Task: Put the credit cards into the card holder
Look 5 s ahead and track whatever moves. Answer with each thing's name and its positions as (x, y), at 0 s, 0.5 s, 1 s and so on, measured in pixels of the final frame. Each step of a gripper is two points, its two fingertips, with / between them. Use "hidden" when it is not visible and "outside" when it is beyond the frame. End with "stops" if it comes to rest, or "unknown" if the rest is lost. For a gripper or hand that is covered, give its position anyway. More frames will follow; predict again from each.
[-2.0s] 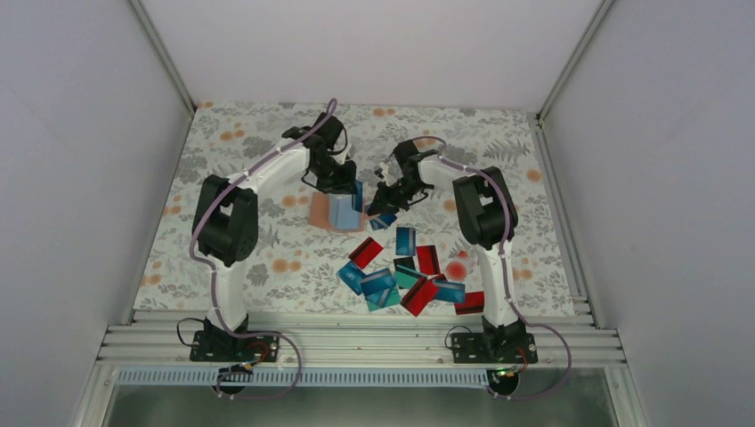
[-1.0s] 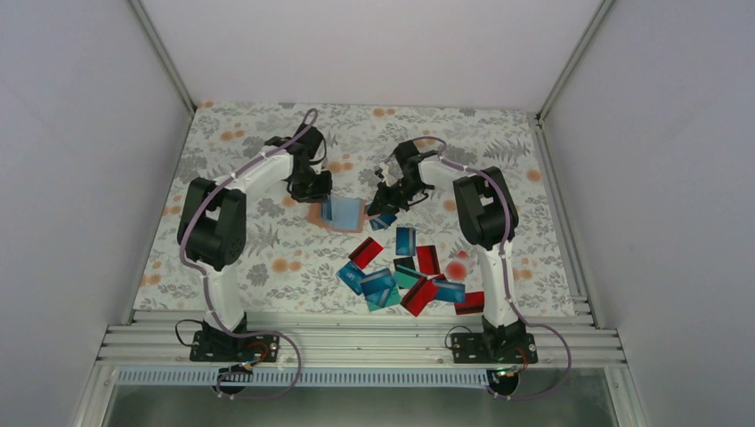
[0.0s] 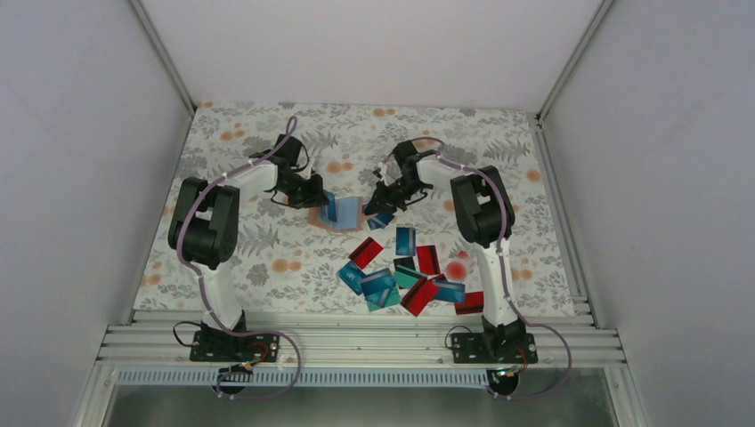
blue credit card: (380, 218) (380, 218) (380, 218) (380, 218) (380, 218) (380, 218) (380, 218) (380, 218) (390, 216) stops

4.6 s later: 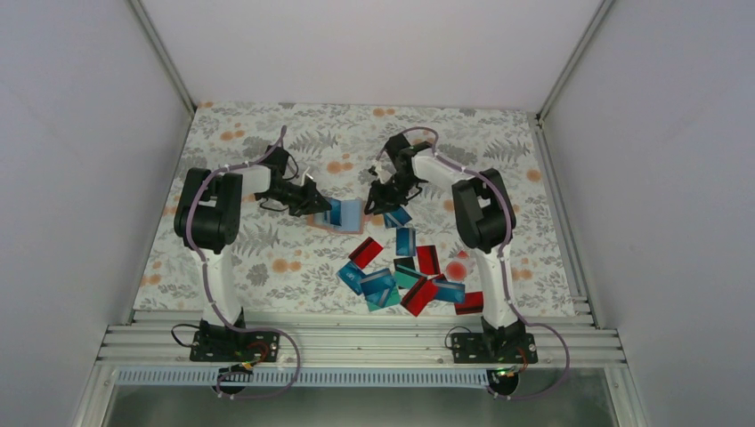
robot's left gripper: (330, 208)/(331, 208) (331, 209)/(331, 208) (332, 208)/(333, 208) (334, 208)/(334, 208) (334, 212)/(335, 212) (337, 214)/(338, 213) (342, 213)/(343, 213) (339, 215)/(346, 210) (334, 213)/(349, 209) (330, 212)/(353, 210) (325, 213)/(357, 211)
robot's right gripper: (366, 213)/(372, 213) (363, 214)/(369, 214) (364, 215)/(366, 215) (364, 215)/(366, 215) (364, 215)/(365, 215) (363, 215)/(364, 215) (363, 215)/(364, 215) (362, 214)/(364, 215) (359, 214)/(361, 214) stops

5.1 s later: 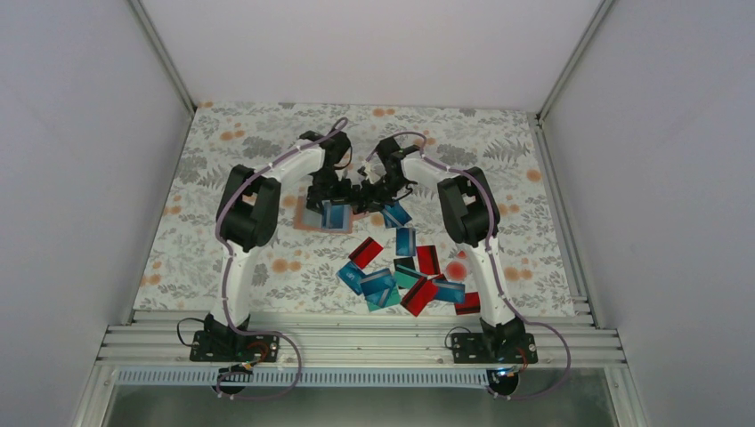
robot's left gripper: (325, 213)/(357, 211) (329, 213)/(360, 209) (331, 197)/(362, 195) (323, 202)/(347, 203) (331, 201)/(340, 202) (325, 207)/(330, 207) (326, 214)/(329, 214) (330, 215)/(331, 215) (332, 215)/(332, 215) (332, 215)/(333, 215) (334, 208)/(334, 208)
robot's right gripper: (354, 214)/(356, 214) (354, 214)/(356, 214) (354, 214)/(355, 214) (350, 210)/(359, 213) (358, 205)/(373, 208) (346, 191)/(356, 197) (341, 199)/(350, 205) (341, 200)/(350, 207) (343, 203)/(352, 210) (342, 202)/(351, 209) (335, 196)/(344, 202)

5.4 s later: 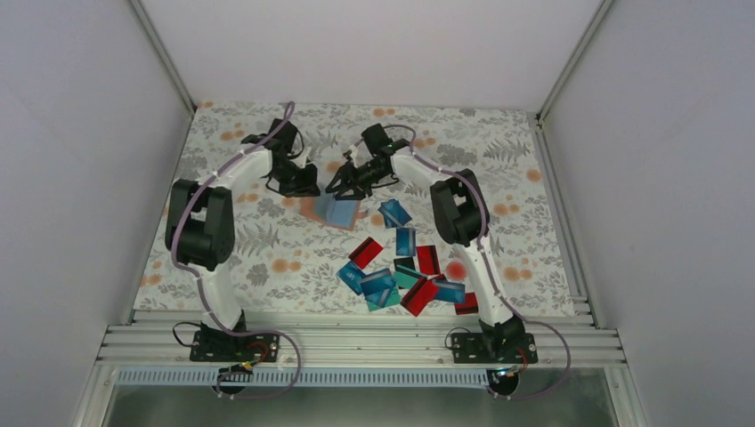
blue credit card: (376, 282) (376, 282) (376, 282) (376, 282) (376, 282) (376, 282) (376, 282) (376, 283) (364, 291) (351, 300) (342, 307)
blue credit card: (353, 277) (353, 277) (353, 277) (353, 277) (353, 277) (353, 277) (353, 277) (353, 277) hidden hidden (335, 288)
blue credit card: (380, 290) (380, 290) (380, 290) (380, 290) (380, 290) (380, 290) (380, 290) (380, 290) (370, 294) (358, 301) (349, 307)
robot's left gripper: (318, 194)/(319, 194) (304, 191)/(304, 191) (294, 176)/(297, 176) (340, 221)/(344, 222) (365, 246)/(376, 251) (366, 269)/(378, 276) (378, 271)/(390, 279) (390, 267)/(402, 277) (370, 274)/(382, 285) (354, 282)/(367, 291) (348, 285)/(362, 294)
robot's right gripper: (327, 192)/(335, 199) (319, 192)/(329, 201) (331, 189)/(341, 195) (382, 227)/(398, 232) (418, 265)/(439, 274) (404, 280)/(422, 288) (405, 285)/(423, 293) stops

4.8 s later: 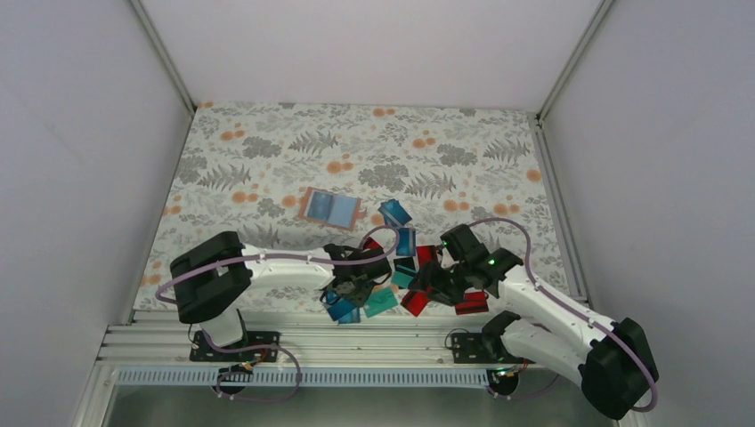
blue credit card: (342, 307) (343, 307) (343, 305) (343, 304) (343, 304) (343, 304) (343, 304) (344, 300) (345, 294) (354, 263) (370, 226)
robot's left gripper: (348, 286)/(362, 294) (343, 287)/(359, 294) (314, 316)/(334, 313) (316, 322)/(334, 313) (321, 322)/(337, 311) (329, 315)/(341, 306) (329, 313)/(339, 305) (332, 303)/(338, 299) (338, 297)/(338, 297) (348, 263)/(349, 263) (359, 216)/(359, 216)
robot's right gripper: (409, 287)/(426, 296) (388, 290)/(403, 299) (358, 291)/(365, 294) (348, 291)/(352, 292) (351, 296)/(354, 297) (351, 296)/(354, 297) (351, 296)/(354, 297) (351, 296)/(354, 296) (352, 294)/(355, 295) (363, 251)/(377, 252) (380, 229)/(396, 232)

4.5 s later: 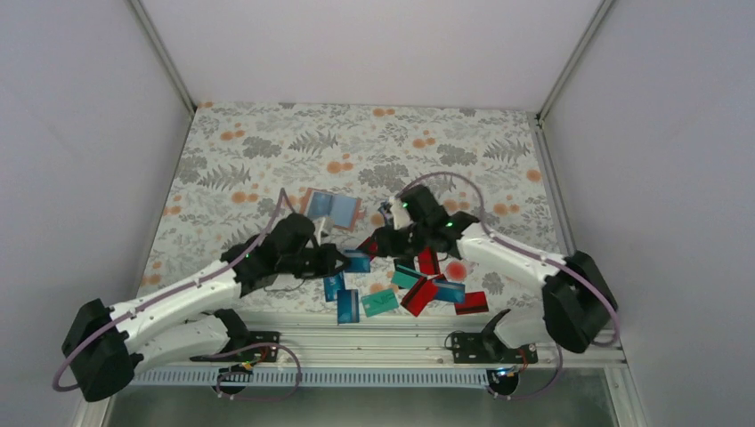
blue credit card: (354, 262) (371, 225) (390, 215) (392, 217) (394, 217) (391, 199) (385, 163) (379, 123) (375, 113) (372, 114) (348, 130)
robot's left gripper: (348, 263)/(349, 263) (359, 216)/(359, 216) (376, 211)/(376, 211) (381, 212)/(381, 212) (384, 212)/(384, 212) (382, 198)/(387, 197) (358, 152)/(369, 143) (360, 136)/(364, 119) (367, 119)/(368, 109) (372, 111)/(372, 110) (353, 121)/(353, 120)
robot's right gripper: (363, 250)/(377, 251) (380, 228)/(396, 232) (399, 207)/(402, 212) (399, 206)/(399, 208) (396, 212)/(396, 213) (392, 201)/(392, 201) (386, 158)/(387, 159) (385, 120)/(385, 121) (379, 107)/(379, 109) (375, 109)/(375, 110) (383, 117)/(386, 129)

